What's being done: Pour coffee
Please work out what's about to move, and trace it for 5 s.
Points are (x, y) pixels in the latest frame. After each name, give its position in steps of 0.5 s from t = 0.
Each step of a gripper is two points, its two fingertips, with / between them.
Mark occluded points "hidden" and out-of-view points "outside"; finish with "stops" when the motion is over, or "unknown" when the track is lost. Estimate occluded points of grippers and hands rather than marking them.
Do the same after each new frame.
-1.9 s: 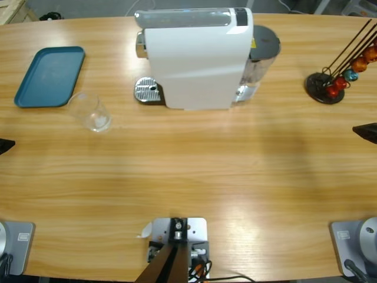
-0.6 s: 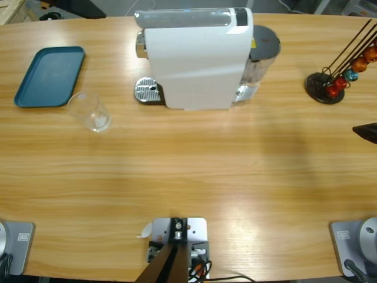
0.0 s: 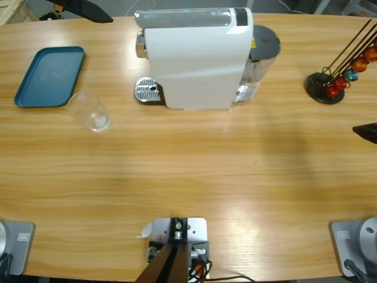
silver coffee machine lever: (183, 18) (183, 18) (183, 18) (183, 18) (183, 18) (195, 14) (217, 7) (225, 5) stops
robot's left gripper: (99, 9)/outside (119, 11)/outside (125, 11)/outside (128, 8)/(129, 8) (125, 7)/(125, 7) outside outside (18, 38)/(55, 68) outside/(9, 114) outside outside
robot's right gripper: (375, 125)/outside (374, 126)/outside (367, 127)/outside (366, 127)/outside (366, 127)/outside (365, 127)/outside (372, 117)/outside outside (347, 86)/outside (310, 107)/(320, 105) (305, 109)/(318, 107)

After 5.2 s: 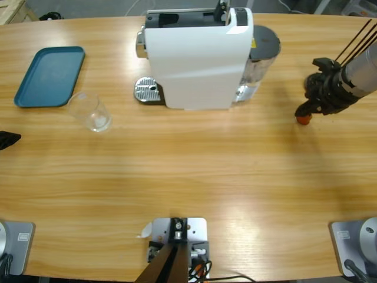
orange coffee capsule: (304, 118) (304, 118) (304, 118) (305, 116) (309, 103) hidden hidden (142, 3) (158, 15) (156, 13) (155, 11)
robot's right gripper: (305, 110)/(318, 108) (306, 115)/(318, 113) (308, 114)/(315, 112) (311, 113)/(311, 113) (320, 80)/(320, 80) outside outside outside (171, 3)/(171, 3) (167, 2)/(167, 2) outside

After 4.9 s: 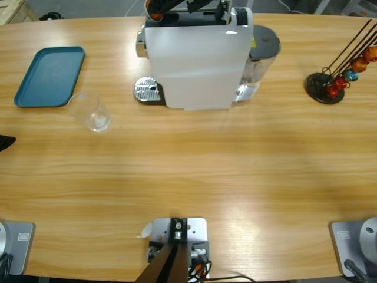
silver coffee machine lever: (227, 5) (228, 5) (228, 5) (228, 5) (227, 5) (223, 5) (211, 2) (181, 12) (183, 18) stops
robot's left gripper: outside outside outside outside outside outside outside outside outside outside/(34, 97) (64, 104)/(93, 119)
robot's right gripper: outside (156, 12)/outside (162, 8)/outside outside (283, 23)/(283, 23) outside outside (155, 6)/(155, 6) (128, 2)/(176, 21) outside outside/(375, 56)

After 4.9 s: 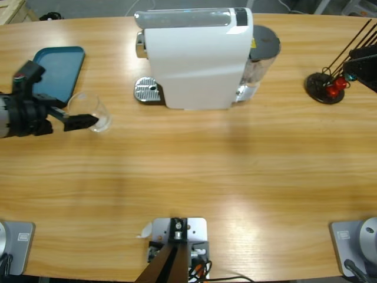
clear glass cup: (90, 111) (92, 111) (97, 109) (98, 61) (126, 67) (135, 71) (139, 72) stops
robot's left gripper: (58, 103)/(87, 119) (70, 95)/(96, 107) (96, 101)/(96, 101) (95, 48)/(95, 48) (125, 56)/(125, 56) (137, 60)/(137, 60) (143, 62)/(143, 62) (143, 63)/(143, 63) (142, 64)/(142, 66) (140, 58)/(144, 72) (142, 56)/(145, 71)
robot's right gripper: outside (357, 95)/(362, 82) (358, 131)/(362, 114) (324, 128)/(339, 114) (312, 129)/(332, 115) (307, 125)/(329, 113) (308, 122)/(331, 112) (308, 122)/(331, 112) (308, 127)/(331, 116) (311, 131)/(334, 119) (311, 133)/(334, 120)

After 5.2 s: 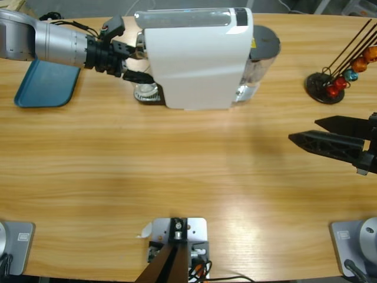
robot's left gripper: (141, 53)/(146, 74) (140, 49)/(147, 78) (137, 56)/(144, 84) (89, 25)/(105, 54) outside/(2, 134) outside/(10, 150) outside/(14, 148) stops
robot's right gripper: (311, 133)/(334, 120) (311, 134)/(334, 121) (312, 138)/(336, 125) (352, 108)/(356, 106) outside outside outside outside outside (251, 3)/(251, 3) (236, 1)/outside

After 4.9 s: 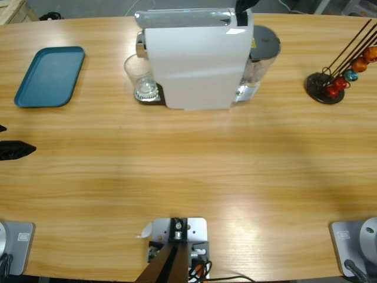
robot's left gripper: outside/(15, 147) outside/(18, 143) outside/(25, 116) (40, 69)/(65, 96) (44, 66)/(71, 92) (44, 62)/(69, 90) (44, 59)/(67, 100) (45, 62)/(67, 104) (46, 65)/(68, 106) (47, 67)/(68, 109) (49, 69)/(69, 111)
robot's right gripper: (230, 5)/outside (288, 8)/outside (283, 114)/(314, 85) (309, 120)/(340, 90) (309, 122)/(340, 92) (309, 123)/(340, 93) (309, 119)/(341, 90) (308, 120)/(339, 92) (308, 119)/(341, 91) (309, 118)/(342, 90) (305, 121)/(337, 93)

